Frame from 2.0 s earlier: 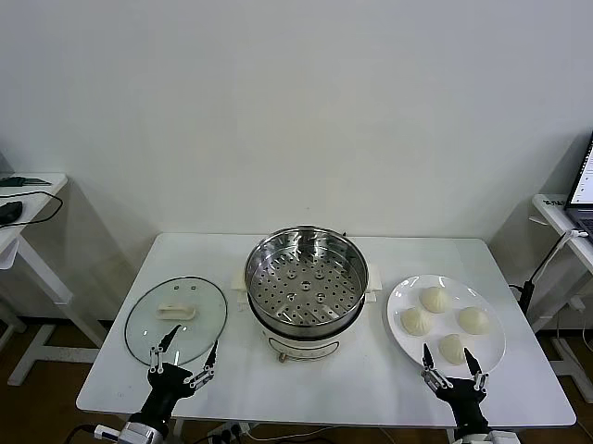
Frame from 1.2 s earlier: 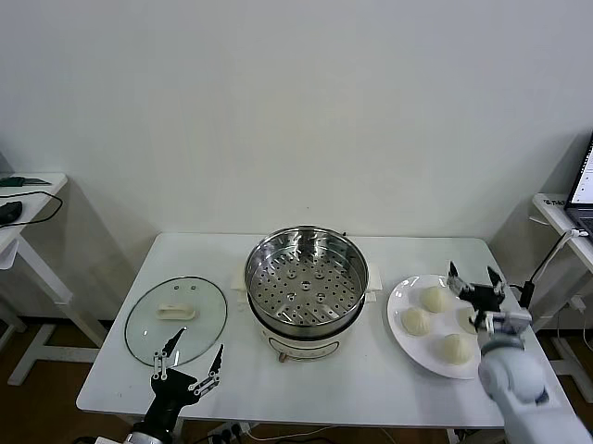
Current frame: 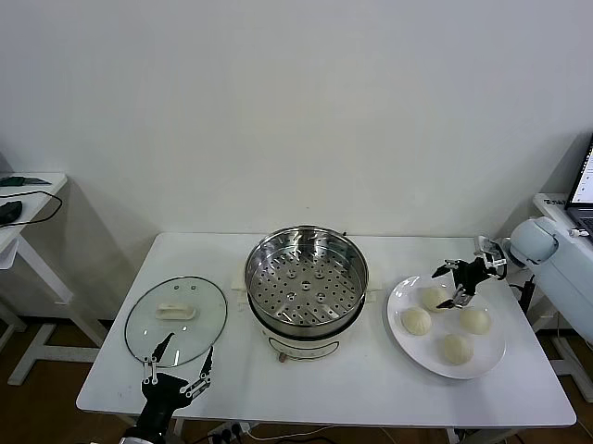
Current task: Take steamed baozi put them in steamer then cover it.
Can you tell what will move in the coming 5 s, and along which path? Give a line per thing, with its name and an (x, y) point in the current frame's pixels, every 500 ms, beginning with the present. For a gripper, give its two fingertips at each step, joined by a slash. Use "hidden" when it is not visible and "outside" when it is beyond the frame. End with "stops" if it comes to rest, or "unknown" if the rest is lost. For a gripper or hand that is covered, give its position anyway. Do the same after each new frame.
white baozi: (435, 299) (435, 299) (432, 294) (398, 274) (343, 245) (322, 246) (309, 255) (301, 260) stops
robot's right gripper: (441, 282)/(447, 312) (441, 283)/(450, 313) (434, 286)/(442, 307) (389, 233)/(407, 254) (322, 234)/(350, 242) (299, 254)/(327, 256) (289, 260)/(321, 262) (325, 222)/(357, 238) (400, 253)/(418, 283) (413, 294)/(425, 325) (413, 310)/(422, 337)

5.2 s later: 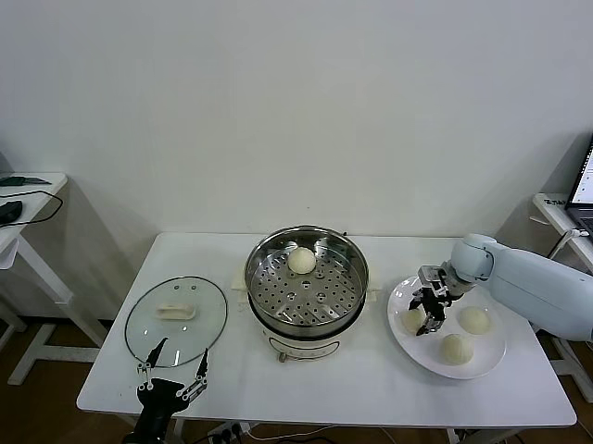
white baozi: (416, 321) (416, 286) (362, 245) (308, 268) (281, 285) (277, 287) stops
white baozi: (456, 349) (456, 349) (456, 349) (456, 349) (456, 349) (456, 349) (456, 349) (456, 349) (456, 349) (455, 347) (436, 294)
robot's left gripper: (164, 338)/(207, 348) (167, 334)/(211, 345) (168, 331)/(211, 342) (164, 330)/(208, 340) (164, 331)/(207, 341) (164, 331)/(208, 341) (169, 332)/(213, 342) (170, 337)/(214, 347) (183, 346)/(225, 357) (183, 346)/(225, 358) (175, 339)/(218, 350)
robot's right gripper: (415, 312)/(422, 334) (408, 268)/(418, 290) (348, 240)/(363, 262) (297, 264)/(310, 286) (273, 278)/(284, 300) (271, 268)/(287, 298) (363, 242)/(381, 273) (439, 288)/(458, 320) (452, 326)/(471, 360) (450, 336)/(464, 363) (427, 281)/(445, 304)

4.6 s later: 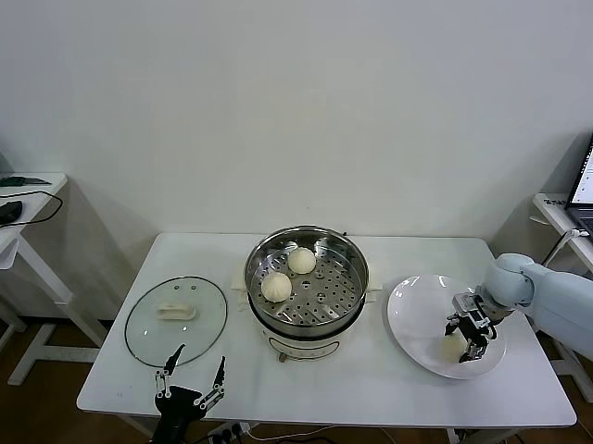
white baozi: (455, 347) (431, 281) (352, 257) (324, 289) (316, 305) stops
white baozi: hidden (473, 320) (473, 320) (473, 320) (473, 320) (473, 320) (473, 320) (473, 320) (473, 320) (473, 320) (465, 304)
robot's left gripper: (181, 345)/(224, 357) (174, 338)/(218, 349) (172, 337)/(216, 349) (170, 336)/(215, 347) (167, 335)/(211, 345) (166, 335)/(211, 345) (166, 334)/(210, 343) stops
robot's right gripper: (450, 334)/(464, 360) (413, 265)/(433, 287) (335, 257)/(364, 267) (307, 295)/(338, 293) (301, 316)/(334, 309) (297, 288)/(334, 283) (369, 221)/(398, 246) (456, 251)/(471, 282) (474, 293)/(486, 324) (475, 303)/(486, 334) (476, 306)/(484, 331)

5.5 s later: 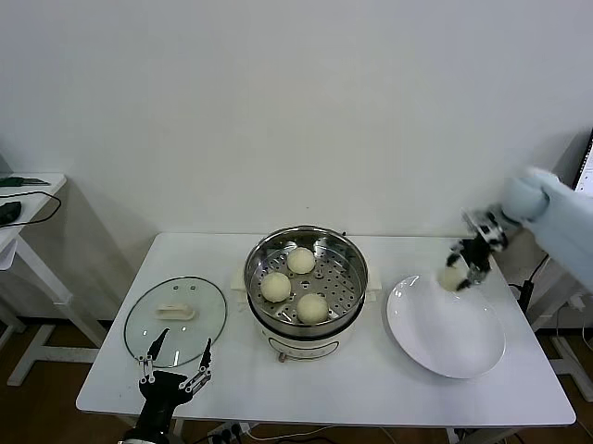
white baozi: (452, 277) (387, 259) (343, 255) (335, 271) (335, 279) stops
robot's left gripper: (165, 329)/(210, 339) (165, 327)/(210, 336) (163, 326)/(208, 335) (162, 325)/(207, 334) (159, 325)/(205, 334) (158, 323)/(204, 332) (149, 310)/(195, 320) (145, 288)/(190, 300) (159, 295)/(186, 314) (169, 299)/(180, 319) (169, 292)/(176, 312)
robot's right gripper: (445, 263)/(456, 286) (369, 232)/(382, 255) (338, 246)/(351, 267) (333, 262)/(345, 283) (332, 268)/(347, 291) (329, 257)/(347, 285) (313, 195)/(315, 232) (394, 157)/(361, 179) (482, 235)/(442, 236) (497, 289)/(456, 284) (496, 300)/(455, 295)

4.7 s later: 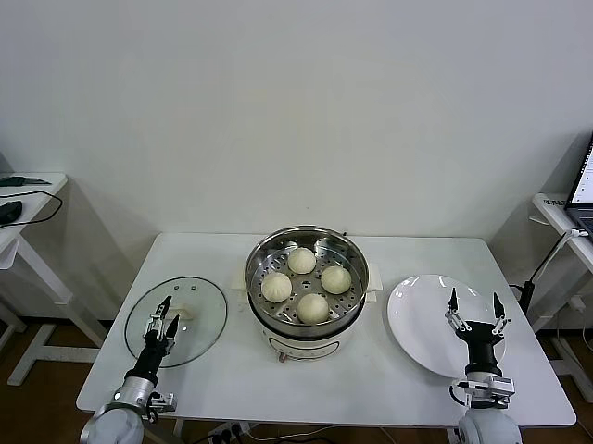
glass lid with white handle: (176, 321) (176, 321) (176, 321) (176, 321) (176, 321) (170, 316) (162, 300) (178, 262) (254, 261) (292, 264) (304, 270)
robot's left gripper: (170, 296)/(179, 316) (169, 291)/(176, 310) (171, 285)/(178, 304) (172, 282)/(179, 302) (174, 289)/(177, 298) (176, 293)/(177, 296) (152, 273)/(153, 276) (162, 219)/(165, 222) (244, 218)/(246, 222) (296, 227)/(297, 231) (310, 233)/(310, 237)
robot's right gripper: (497, 295)/(456, 290) (495, 303)/(454, 297) (493, 306)/(452, 301) (490, 304)/(449, 299) (489, 301)/(448, 295) (485, 297)/(444, 292) (483, 297)/(442, 292) (487, 302)/(446, 296) (487, 308)/(447, 301) (487, 312)/(447, 305) (484, 313)/(445, 306)

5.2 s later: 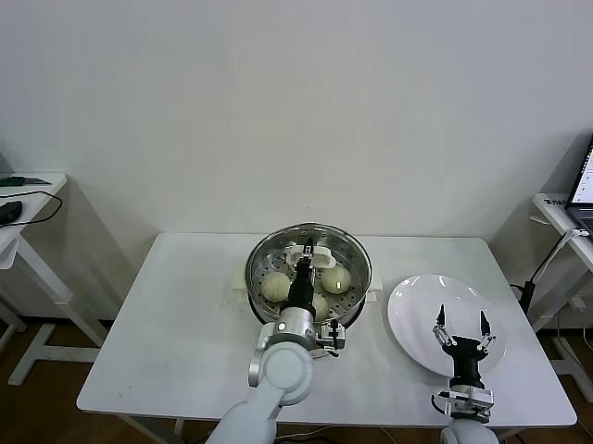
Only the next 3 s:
robot's left gripper: (312, 236)/(312, 240) (311, 239)/(311, 243) (311, 240)/(311, 244) (311, 234)/(312, 250) (306, 236)/(310, 263) (267, 240)/(280, 269) (189, 256)/(222, 277)

